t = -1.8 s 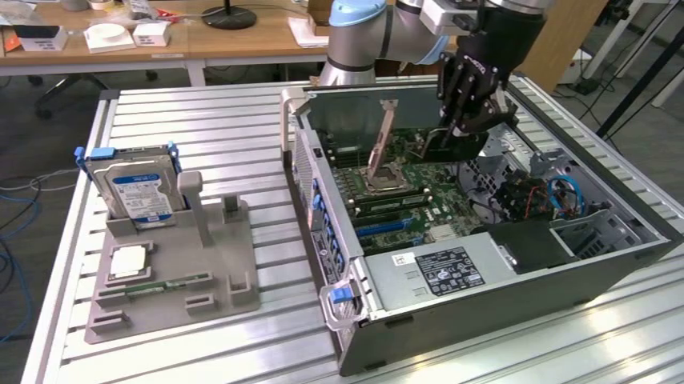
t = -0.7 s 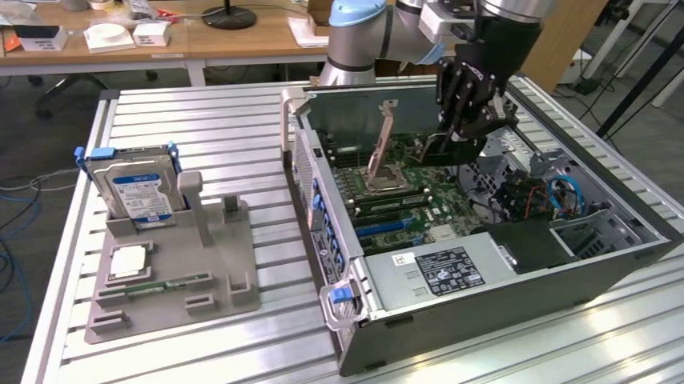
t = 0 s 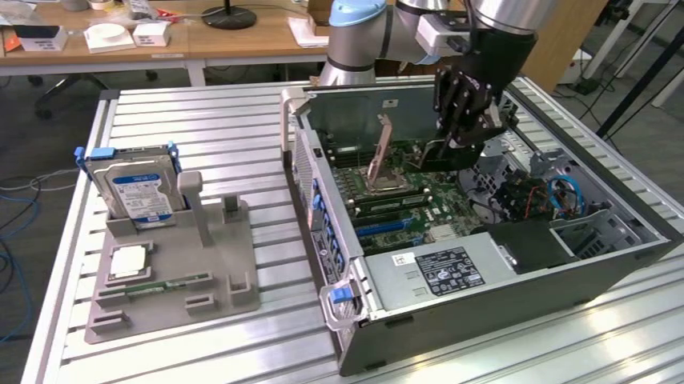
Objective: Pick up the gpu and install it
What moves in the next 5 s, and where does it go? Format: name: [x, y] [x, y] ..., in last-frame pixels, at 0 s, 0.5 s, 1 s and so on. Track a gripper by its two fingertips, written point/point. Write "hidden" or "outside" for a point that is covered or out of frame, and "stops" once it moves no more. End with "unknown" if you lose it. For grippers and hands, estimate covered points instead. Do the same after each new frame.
graphics card with metal bracket: [426, 158] [424, 162] [423, 166] [422, 169] [421, 171] [421, 172] [421, 172] [421, 173] [421, 173] [419, 174] [416, 176]
gripper: [440, 148]/[445, 156] [438, 153]/[443, 161] [436, 157]/[441, 164] [435, 160]/[440, 168] [434, 163]/[439, 171] [434, 163]/[439, 171] stops

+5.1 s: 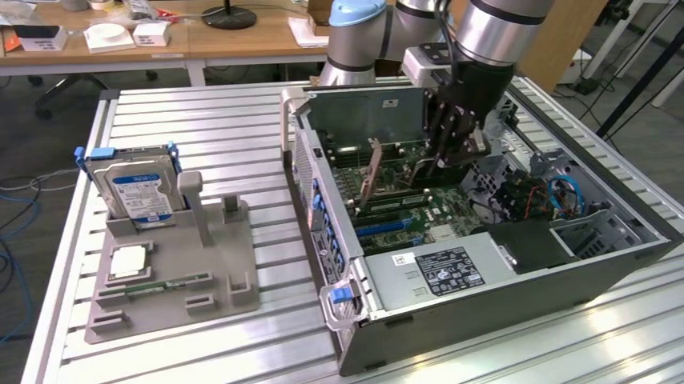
graphics card with metal bracket: [416, 176] [414, 178] [414, 179] [413, 180] [412, 182] [410, 186] [406, 190] [403, 194] [399, 196] [396, 199] [392, 202]
gripper: [429, 167]/[434, 174] [426, 169]/[431, 177] [426, 170]/[431, 178] [426, 170]/[431, 178] [425, 173]/[430, 181] [422, 177]/[427, 185] [419, 181]/[423, 189] [416, 184]/[420, 192] [412, 187]/[416, 195] [407, 190]/[411, 198] [402, 194]/[406, 202]

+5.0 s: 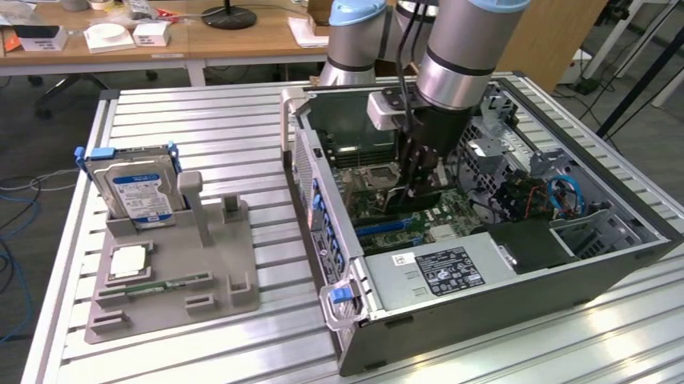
graphics card with metal bracket: [392, 202] [391, 203] [389, 204] [388, 206] [386, 208] [385, 209] [384, 211] stops
gripper: [402, 194]/[406, 202] [402, 195]/[406, 203] [399, 197]/[403, 205] [396, 199]/[400, 207] [392, 201]/[396, 209] [392, 202]/[396, 210] [391, 204]/[395, 212] stops

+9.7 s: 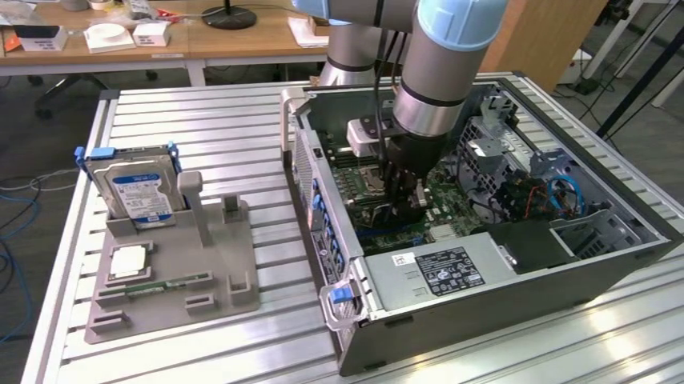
gripper: [387, 211]/[391, 219] [387, 211]/[391, 219] [387, 211]/[391, 219] [387, 212]/[391, 220] [387, 213]/[391, 221] [387, 213]/[391, 221] [386, 213]/[390, 221] [385, 208]/[393, 225] [385, 203]/[395, 224] [387, 196]/[397, 216] [387, 195]/[396, 215]

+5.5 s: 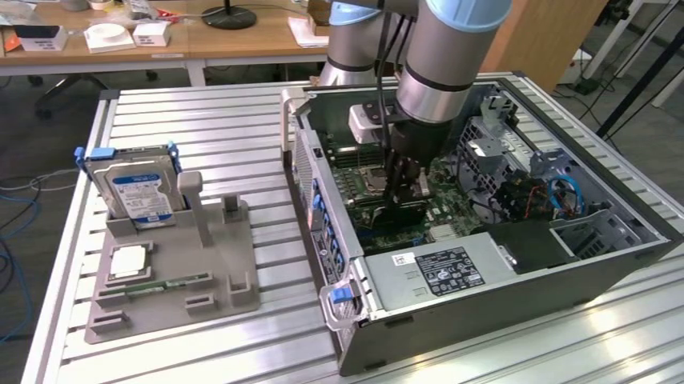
gripper: [388, 199]/[394, 210] [390, 203]/[390, 203] [390, 203]/[390, 203] [390, 203]/[390, 203] [390, 203]/[390, 203] [389, 206]/[390, 206] [391, 199]/[391, 200] [388, 196]/[388, 196] [383, 194]/[383, 194] [374, 194]/[374, 194] [364, 195]/[364, 196]

